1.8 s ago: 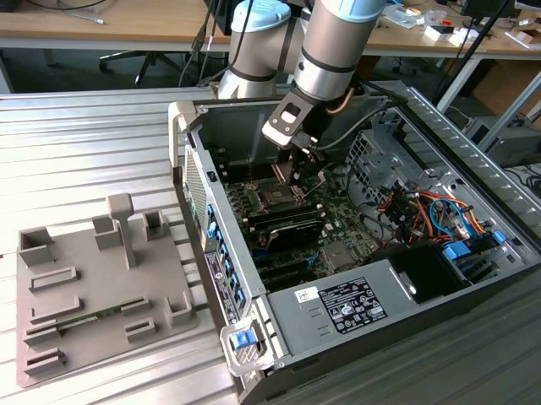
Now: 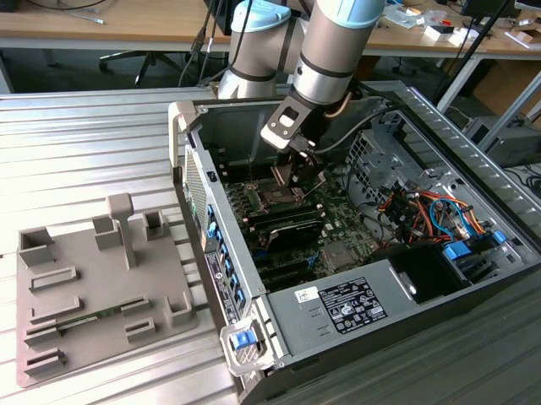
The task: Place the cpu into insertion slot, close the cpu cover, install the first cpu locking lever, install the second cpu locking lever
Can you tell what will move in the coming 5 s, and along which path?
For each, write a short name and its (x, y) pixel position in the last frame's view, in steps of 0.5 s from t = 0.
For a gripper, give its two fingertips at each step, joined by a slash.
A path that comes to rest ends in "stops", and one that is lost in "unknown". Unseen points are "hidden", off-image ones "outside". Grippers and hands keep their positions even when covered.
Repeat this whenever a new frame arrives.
square silver CPU: (284, 175) (284, 175) (283, 176) (283, 176) (283, 177) (283, 178) (282, 179) (281, 180) (280, 181) stops

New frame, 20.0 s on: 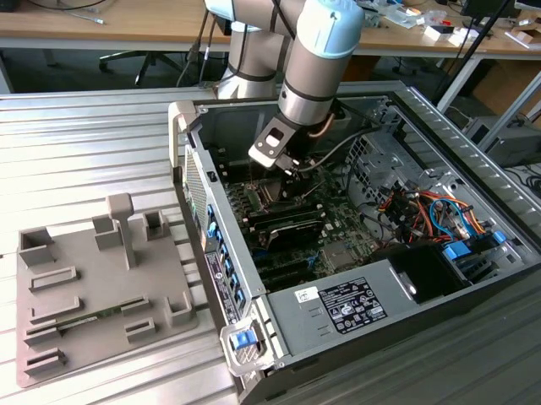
gripper: (286, 195)/(274, 173) (285, 194)/(274, 174) (281, 189)/(276, 180) (279, 186)/(278, 184) (279, 186)/(278, 185) (279, 184)/(279, 184) (286, 183)/(286, 182) (290, 175)/(290, 175) (293, 168)/(293, 167) stops

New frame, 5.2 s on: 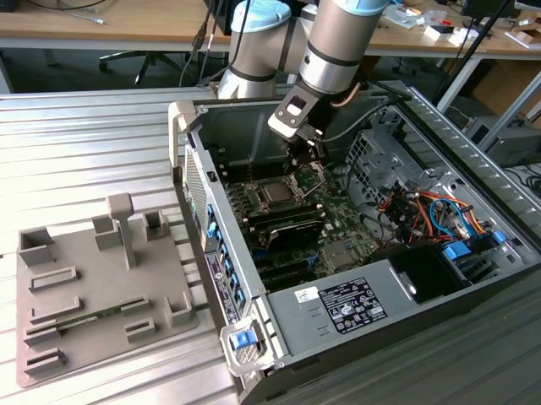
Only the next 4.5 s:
gripper: (293, 166)/(293, 165) (294, 166)/(294, 165) (296, 165)/(296, 164) (304, 161)/(304, 161) (315, 158)/(315, 158) (325, 155)/(325, 155) (332, 155)/(332, 155) (324, 161)/(324, 161) (319, 162)/(319, 162) (312, 163)/(312, 163)

